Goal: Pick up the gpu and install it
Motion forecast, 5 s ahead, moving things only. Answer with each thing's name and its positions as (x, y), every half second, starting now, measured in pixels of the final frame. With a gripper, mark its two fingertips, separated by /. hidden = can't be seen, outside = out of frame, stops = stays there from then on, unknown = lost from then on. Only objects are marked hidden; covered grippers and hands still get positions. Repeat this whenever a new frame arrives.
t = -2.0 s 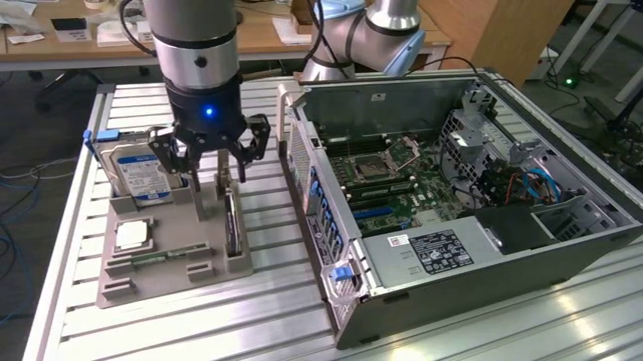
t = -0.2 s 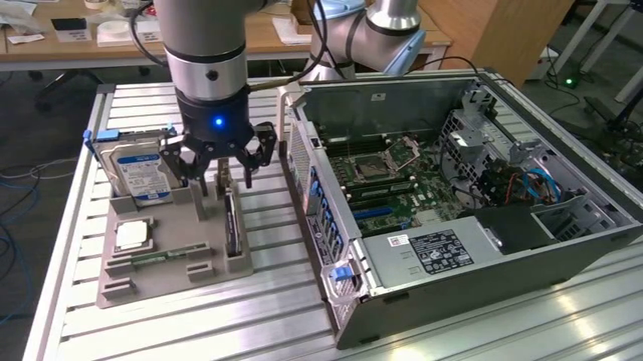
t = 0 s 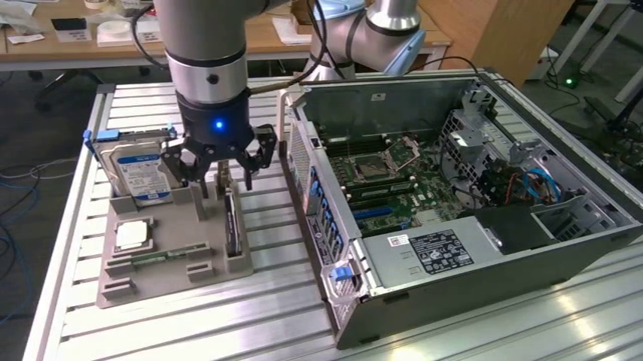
gripper: (246, 187)/(207, 194) (246, 194)/(208, 201) (247, 198)/(209, 205) (247, 202)/(209, 208) (247, 206)/(210, 212) (247, 209)/(211, 215) (248, 213)/(211, 219) (248, 216)/(212, 222) (248, 217)/(212, 223) stops

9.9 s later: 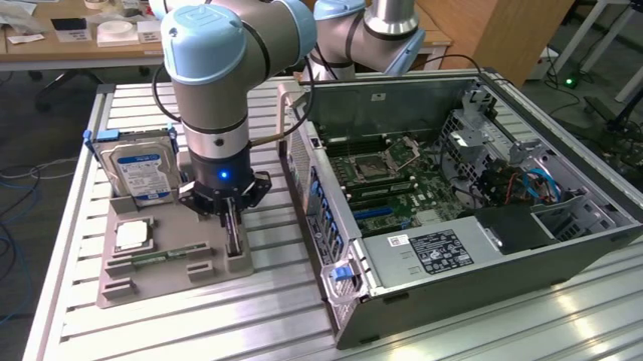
graphics card: (230, 216) (230, 216) (230, 215) (230, 214) (229, 205) (227, 196) (226, 187) (225, 178) (223, 167) (221, 154) (219, 140)
gripper: (236, 221)/(224, 223) (236, 221)/(224, 223) (236, 221)/(224, 223) (236, 220)/(223, 222) (235, 214)/(222, 216) (234, 205)/(221, 208) (233, 196)/(219, 198) (232, 187)/(218, 188) (230, 176)/(216, 178) (229, 165)/(214, 167) (228, 153)/(212, 155)

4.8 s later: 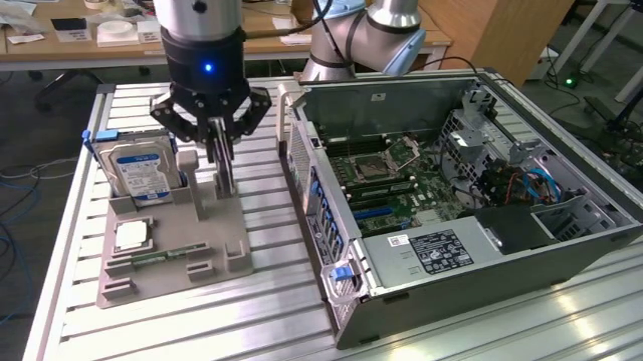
graphics card: (220, 146) (218, 131) (215, 116) (213, 99) (216, 87) (225, 83) (241, 86) (258, 90) (275, 95) (293, 97) (310, 99)
gripper: (228, 158)/(213, 160) (227, 145)/(211, 147) (225, 132)/(208, 133) (223, 117)/(206, 119) (221, 102)/(203, 104) (231, 102)/(213, 103) (246, 106)/(228, 108) (259, 111)/(242, 112) (277, 111)/(261, 112) (295, 112)/(279, 113) (312, 112)/(296, 114)

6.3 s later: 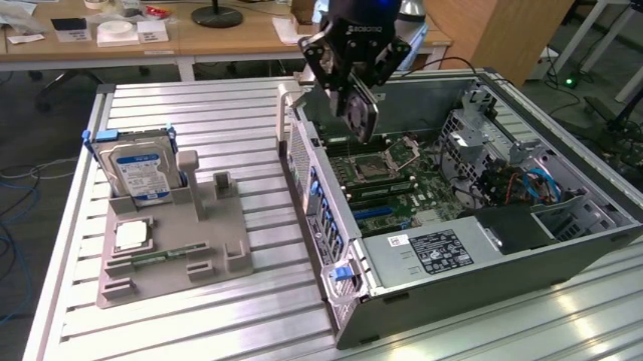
graphics card: (356, 102) (372, 103) (387, 104) (399, 105) (410, 107) (420, 109) (430, 109) (439, 110) (445, 110) stops
gripper: (350, 113)/(336, 114) (365, 113)/(352, 115) (379, 114)/(365, 115) (390, 115)/(377, 116) (402, 116)/(390, 117) (411, 117)/(399, 118) (420, 118)/(409, 119) (432, 118)/(420, 119) (438, 118)/(426, 119) stops

